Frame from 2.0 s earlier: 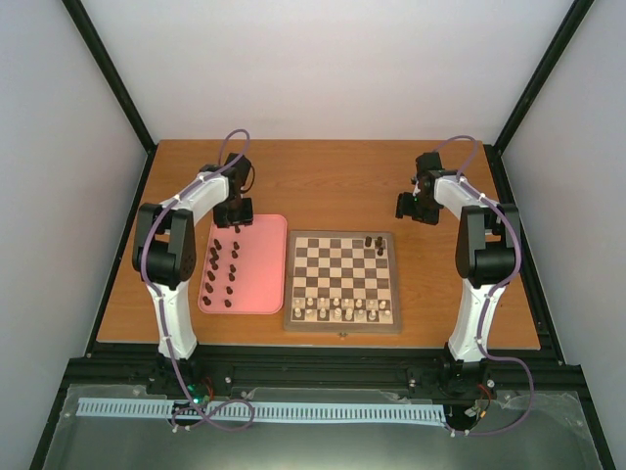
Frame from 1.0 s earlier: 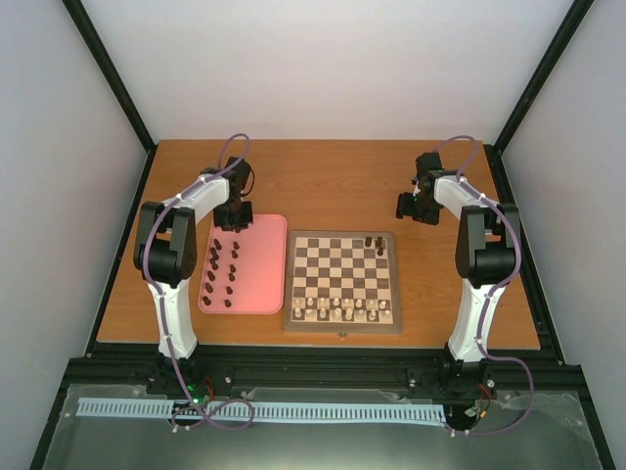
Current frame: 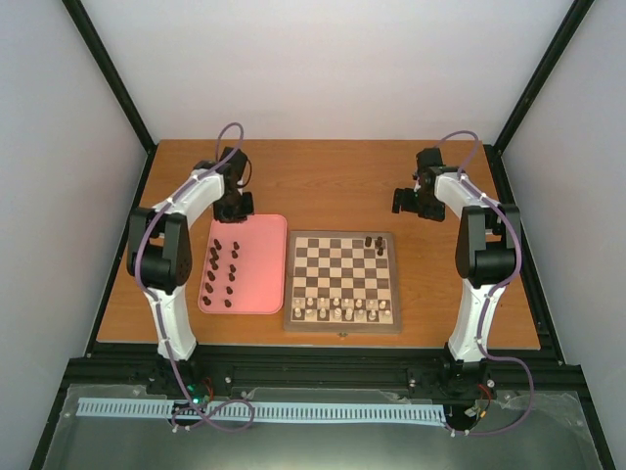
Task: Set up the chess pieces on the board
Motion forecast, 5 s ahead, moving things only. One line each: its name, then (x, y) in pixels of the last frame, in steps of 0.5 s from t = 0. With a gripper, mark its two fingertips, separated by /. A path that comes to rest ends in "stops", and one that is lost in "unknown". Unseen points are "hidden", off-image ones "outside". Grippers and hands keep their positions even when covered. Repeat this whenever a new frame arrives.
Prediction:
robot's left gripper: (240, 221)/(242, 221) (315, 223)/(317, 224) (363, 250)/(365, 251) (367, 254)/(369, 255) (368, 254)/(370, 255) (368, 255)/(370, 255) (367, 254)/(370, 255) (366, 253)/(372, 256) (362, 250)/(373, 256) (336, 215)/(357, 224) (226, 225)/(252, 225)

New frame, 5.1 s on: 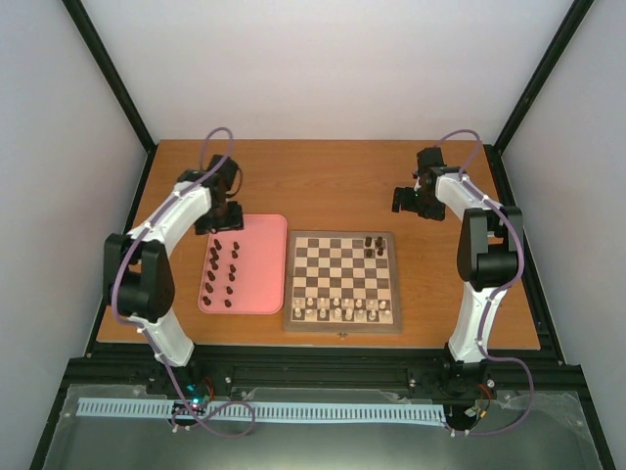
dark chess bishop: (217, 244) (217, 244) (217, 244) (217, 244) (217, 244) (217, 242) (225, 223) (259, 219) (313, 226) (336, 232) (350, 237)
robot's left gripper: (209, 230)/(235, 228) (202, 232)/(224, 228) (209, 239)/(225, 236) (210, 242)/(224, 239) (213, 244)/(221, 243) (215, 243)/(219, 242) (216, 228)/(220, 227) (266, 210)/(270, 210) (316, 226)/(320, 227) (350, 248)/(353, 249) (359, 242)/(363, 243)

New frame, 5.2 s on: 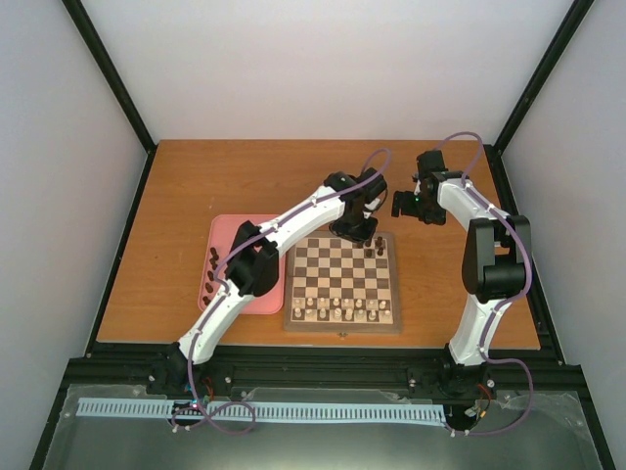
robot's left gripper: (359, 242)/(362, 243) (357, 240)/(360, 242) (356, 242)/(360, 243) (353, 241)/(362, 244) (352, 240)/(363, 244) (350, 237)/(360, 241) (351, 230)/(362, 234) (347, 213)/(360, 216) (297, 199)/(313, 202) (225, 228)/(241, 228) (228, 240)/(242, 239)
robot's right gripper: (394, 214)/(426, 219) (394, 212)/(426, 218) (394, 212)/(426, 218) (394, 212)/(426, 218) (394, 212)/(426, 218) (393, 212)/(425, 218) (393, 212)/(425, 218) (393, 212)/(425, 218) (391, 212)/(423, 218) (380, 215)/(412, 219) (380, 218)/(412, 221)

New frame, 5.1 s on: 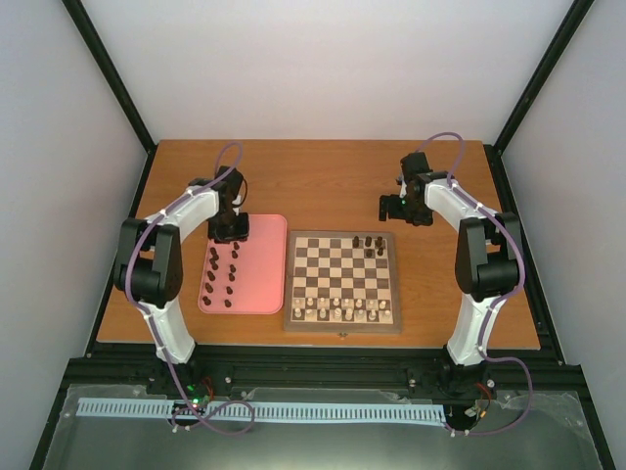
dark chess pawn: (236, 245) (236, 245) (236, 245) (236, 245) hidden hidden hidden hidden hidden (356, 251) (356, 251)
robot's left gripper: (229, 242)/(242, 241) (230, 243)/(239, 242) (230, 244)/(239, 243) (233, 247)/(239, 246) (235, 238)/(238, 237) (288, 228)/(291, 228) (335, 246)/(338, 247) (351, 253)/(354, 254) (357, 252)/(360, 253) stops

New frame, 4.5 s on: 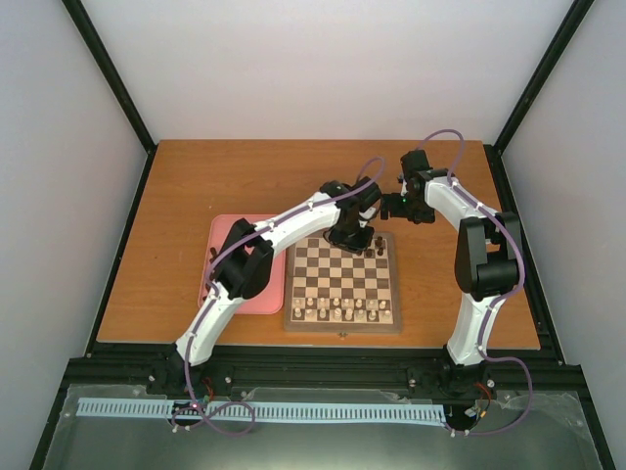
robot's left gripper: (358, 254)/(361, 254) (356, 255)/(361, 256) (354, 254)/(362, 257) (352, 251)/(363, 255) (330, 224)/(348, 230) (223, 239)/(245, 238) (198, 244)/(218, 240) (205, 251)/(223, 247) (208, 253)/(222, 250) (210, 254)/(220, 252) (211, 253)/(216, 252)

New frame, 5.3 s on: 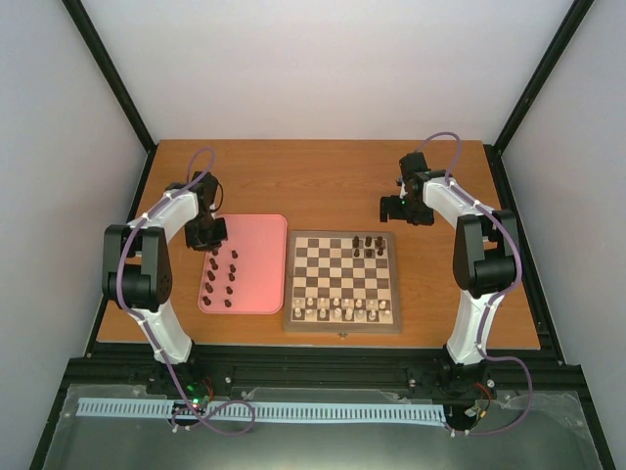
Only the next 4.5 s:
tall dark chess piece: (213, 249) (217, 225) (259, 227) (299, 230) (322, 233) (335, 235) (335, 236) stops
robot's left gripper: (211, 250)/(215, 249) (217, 226)/(221, 225) (269, 220)/(273, 220) (311, 231)/(315, 232) (317, 233)/(321, 234) (333, 236)/(336, 238) stops

